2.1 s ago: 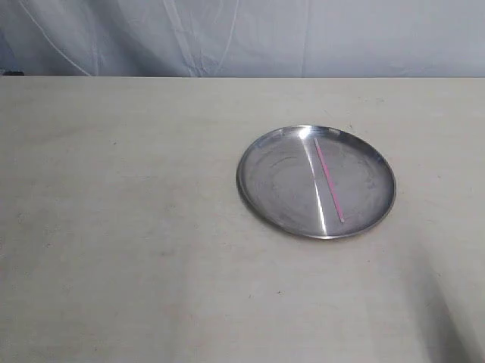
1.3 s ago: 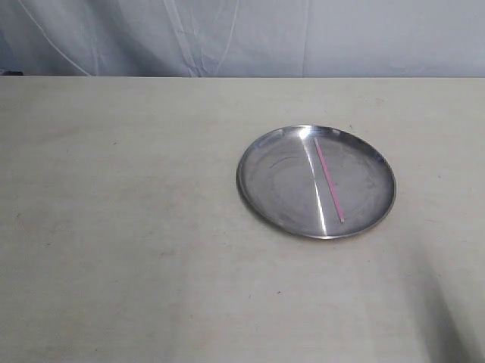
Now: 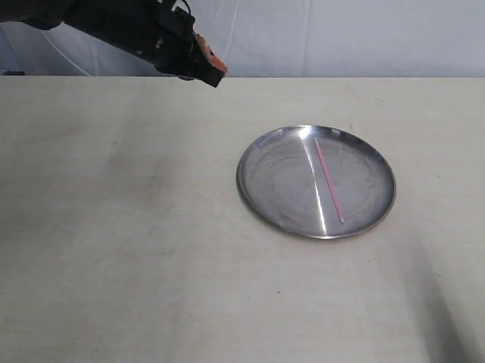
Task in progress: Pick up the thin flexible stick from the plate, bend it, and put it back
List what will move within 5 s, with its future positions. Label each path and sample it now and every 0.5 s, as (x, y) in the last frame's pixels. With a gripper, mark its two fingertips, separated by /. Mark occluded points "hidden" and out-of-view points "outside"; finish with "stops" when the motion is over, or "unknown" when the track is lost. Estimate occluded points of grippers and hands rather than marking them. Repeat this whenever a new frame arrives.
thin pink glow stick: (329, 180) (329, 180) (329, 180) (329, 180) (329, 180) (330, 177) (332, 174) (325, 149) (282, 104) (232, 116) (209, 120)
robot's left gripper: (224, 73)/(224, 74) (180, 67)/(181, 68) (168, 106)/(168, 106) (167, 105)/(168, 105) (167, 105)/(168, 105) (167, 105)/(168, 105) (168, 105)/(168, 105) (170, 99)/(174, 97) (174, 79)/(198, 53) (182, 76)/(204, 46) (176, 82)/(200, 57)
robot's right gripper: outside outside (427, 105)/(446, 106) (325, 191)/(354, 186) (323, 210)/(352, 204) (337, 213)/(350, 210) (344, 212)/(347, 211) (343, 177)/(345, 177) (305, 134)/(307, 134) (255, 156)/(257, 155) (231, 152)/(234, 151)

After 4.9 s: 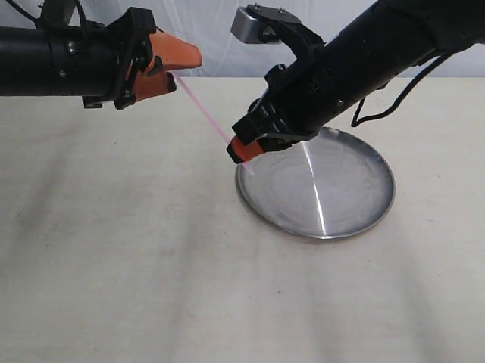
thin pink glow stick: (210, 119) (203, 124) (191, 125) (199, 124) (205, 115) (208, 99) (211, 85) (215, 83) (213, 87) (210, 89) (207, 90)
robot's left gripper: (178, 82)/(202, 57) (182, 66)/(184, 64) (183, 65)/(184, 64) (187, 62)/(188, 61) (190, 54)/(192, 53) (184, 57)/(185, 56) (182, 63)/(183, 62) (218, 83)/(219, 83) (216, 89)/(217, 88) (214, 99)/(215, 99) (213, 104)/(214, 103)
robot's right gripper: (233, 153)/(235, 152) (227, 156)/(230, 155) (220, 161)/(234, 153) (206, 149)/(229, 140) (214, 149)/(216, 148) (212, 133)/(214, 132) (212, 107)/(214, 107) (214, 96)/(216, 96) (211, 89)/(214, 90) (203, 87)/(205, 88) (198, 86)/(200, 87)

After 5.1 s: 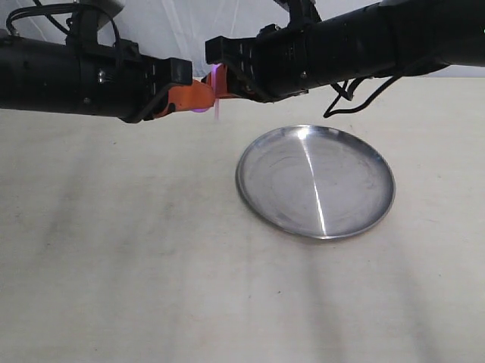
thin pink glow stick: (206, 91) (202, 84) (200, 79) (198, 81) (195, 88) (196, 91) (202, 108) (195, 90) (188, 62) (219, 41) (258, 73)
robot's left gripper: (214, 105)/(215, 105) (214, 103)/(215, 102) (213, 97)/(214, 97) (211, 103)/(212, 103) (207, 111)/(208, 111) (209, 113)/(210, 113) (211, 130)/(213, 130) (204, 136)/(211, 135) (186, 162)/(206, 163) (170, 174)/(191, 178) (157, 179)/(176, 182)
robot's right gripper: (197, 87)/(200, 88) (192, 76)/(195, 78) (189, 69)/(192, 70) (189, 73)/(191, 75) (188, 77)/(190, 79) (189, 86)/(192, 88) (195, 105)/(198, 106) (190, 84)/(192, 86) (186, 65)/(189, 67) (240, 79)/(243, 80) (281, 106)/(283, 106)

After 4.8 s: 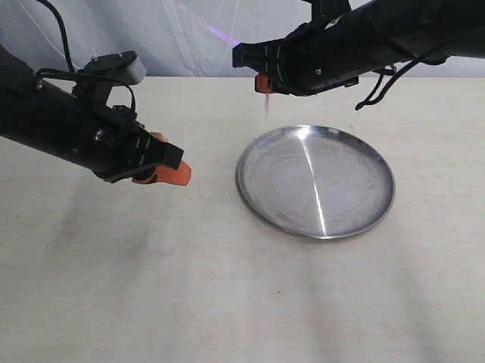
thin pink glow stick: (239, 47) (285, 112) (321, 166) stops
robot's left gripper: (169, 175)/(190, 179) (155, 182)/(162, 183) (154, 187)/(161, 188) (150, 145)/(152, 145) (64, 56)/(64, 56) (52, 51)/(53, 51) (53, 52)/(53, 52) (53, 52)/(53, 52) (28, 54)/(28, 54) outside outside
robot's right gripper: (258, 86)/(261, 87) (346, 144)/(349, 144) (333, 166)/(364, 167) (374, 103)/(374, 103) (468, 74)/(468, 74) outside outside outside stops

